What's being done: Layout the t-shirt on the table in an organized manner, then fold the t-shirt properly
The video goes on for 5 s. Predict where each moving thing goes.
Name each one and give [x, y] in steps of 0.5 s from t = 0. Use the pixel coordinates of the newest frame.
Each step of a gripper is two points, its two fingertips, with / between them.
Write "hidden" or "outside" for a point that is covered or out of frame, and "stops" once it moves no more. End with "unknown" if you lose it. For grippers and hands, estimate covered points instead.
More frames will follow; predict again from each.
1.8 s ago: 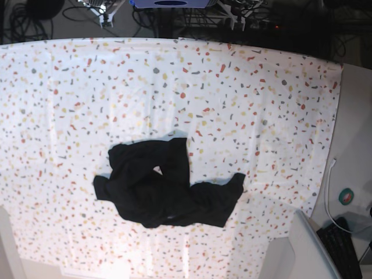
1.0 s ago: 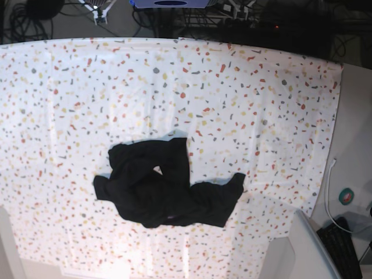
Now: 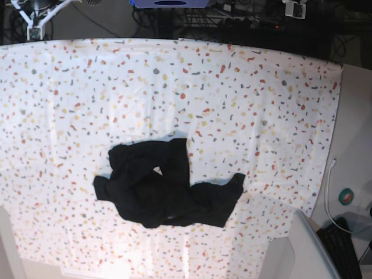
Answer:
black t-shirt: [165, 187] [165, 187] [165, 187] [164, 186] [163, 183] [163, 173] [163, 172] [176, 148] [186, 134] [186, 165] [178, 177]
robot's left gripper: [272, 14]/[272, 14] [297, 59]/[297, 59] [326, 112]/[326, 112] [318, 133]/[318, 133] [296, 133]/[293, 134] [259, 178]/[231, 180] [230, 192]/[201, 189] [252, 158]/[249, 158] [289, 141]/[286, 141] [314, 213]/[311, 213] [349, 268]/[346, 269]
robot's right gripper: [47, 22]/[47, 22] [48, 124]/[48, 124] [147, 193]/[117, 203] [145, 202]/[119, 206] [121, 180]/[120, 180] [114, 164]/[113, 164] [114, 164]/[113, 164] [105, 147]/[104, 147] [106, 148]/[105, 148] [93, 202]/[92, 203] [171, 180]/[170, 181]

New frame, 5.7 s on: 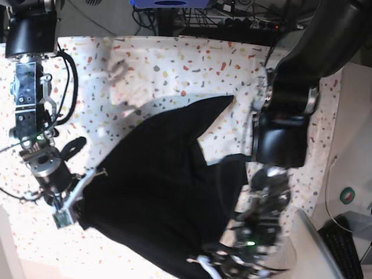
black t-shirt: [164, 185] [146, 173] [135, 167] [135, 167] [135, 167] [135, 167] [146, 164] [153, 151] [154, 149] stops
robot's left gripper: outside [210, 268]/[172, 262] [218, 146]/[213, 147] [211, 108]/[186, 107] [184, 95]/[157, 93] [178, 88]/[178, 88] [248, 138]/[248, 138] [259, 116]/[259, 116] [258, 110]/[258, 110] stops
robot's right gripper: [81, 223]/[80, 224] [54, 197]/[53, 197] [47, 195]/[46, 195] [58, 186]/[57, 186] [57, 182]/[56, 182] [58, 174]/[57, 174] [89, 142]/[88, 142] [99, 105]/[87, 98] [47, 146]/[34, 137] [65, 143]/[49, 134] [57, 128]/[57, 128]

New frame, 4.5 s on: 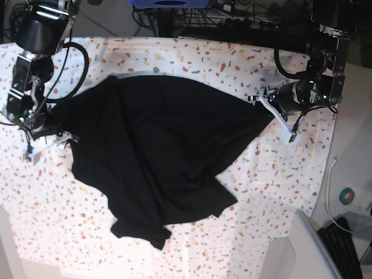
black t-shirt: [155, 147] [155, 147] [154, 144] [152, 138] [152, 138] [152, 137] [146, 136] [137, 199] [65, 272] [104, 228] [132, 182]
robot's left gripper: [258, 110]/[258, 110] [258, 110]/[258, 110] [264, 107]/[264, 107] [265, 102]/[265, 102] [265, 102]/[265, 102] [267, 102]/[266, 102] [264, 127]/[264, 127] [241, 253]/[241, 253] outside [209, 208]/[209, 208] [238, 135]/[238, 135]
robot's right gripper: [65, 143]/[49, 134] [57, 128]/[57, 128] [44, 106]/[44, 106] [68, 62]/[64, 60] [54, 107]/[39, 101] [57, 100]/[53, 99] [39, 103]/[38, 103] [6, 220]/[5, 220] outside [18, 158]/[17, 158] [40, 108]/[40, 108]

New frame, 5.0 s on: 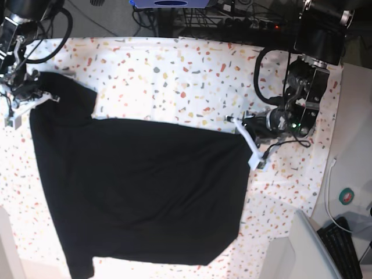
black t-shirt: [132, 182] [145, 173] [155, 162] stops
robot's left gripper: [238, 135]/[238, 135] [267, 146]/[267, 146] [271, 105]/[271, 105] [269, 94]/[269, 94] [285, 100]/[252, 92] [291, 103]/[259, 98] [296, 108]/[262, 100] [294, 103]/[261, 95] [298, 117]/[264, 108] [297, 110]/[263, 101] [298, 116]/[264, 107]
robot's right gripper: [40, 108]/[40, 108] [30, 121]/[30, 121] [43, 90]/[43, 90] [54, 77]/[53, 77] [50, 97]/[37, 93] [53, 123]/[36, 119] [52, 113]/[34, 110] [51, 112]/[34, 109] [45, 123]/[27, 120] [55, 112]/[38, 108] [52, 117]/[35, 113]

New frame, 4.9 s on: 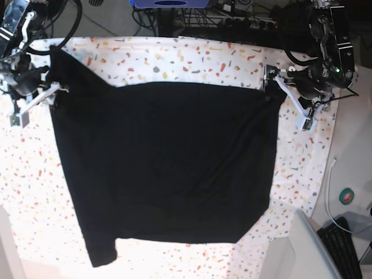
black t-shirt: [156, 159] [156, 159] [156, 159] [156, 159] [156, 159] [156, 159] [156, 159] [159, 158] [174, 151] [179, 149] [181, 148]
robot's left gripper: [296, 106]/[262, 98] [298, 114]/[263, 104] [298, 115]/[263, 105] [298, 116]/[263, 107] [298, 116]/[263, 107] [294, 99]/[261, 92] [280, 90]/[249, 86] [270, 100]/[245, 100] [292, 99]/[292, 100] [291, 98]/[290, 98] [278, 97]/[278, 97]
robot's right gripper: [55, 111]/[37, 107] [49, 118]/[31, 115] [49, 120]/[31, 116] [48, 121]/[30, 118] [46, 124]/[28, 121] [49, 118]/[33, 113] [43, 114]/[27, 109] [42, 112]/[28, 106] [61, 104]/[47, 98] [96, 125]/[80, 122] [86, 123]/[70, 118]

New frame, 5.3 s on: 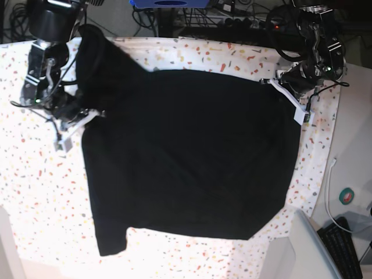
black t-shirt: [180, 148] [170, 165] [170, 158] [168, 158] [165, 157] [137, 202] [115, 260] [123, 196] [127, 182] [132, 167] [140, 163]
robot's left gripper: [274, 98]/[273, 98] [275, 110]/[275, 110] [275, 102]/[274, 102] [276, 101]/[275, 101] [284, 124]/[284, 124] [261, 241]/[260, 241] outside [248, 191]/[248, 191] [244, 129]/[243, 128] [245, 117]/[245, 117] [252, 114]/[251, 113]
robot's right gripper: [91, 127]/[90, 127] [76, 162]/[67, 158] [59, 102]/[38, 96] [79, 93]/[61, 89] [50, 95]/[49, 95] [4, 194]/[3, 193] outside [40, 149]/[38, 148] [50, 114]/[49, 113] [31, 109]/[16, 103] [25, 151]/[25, 151]

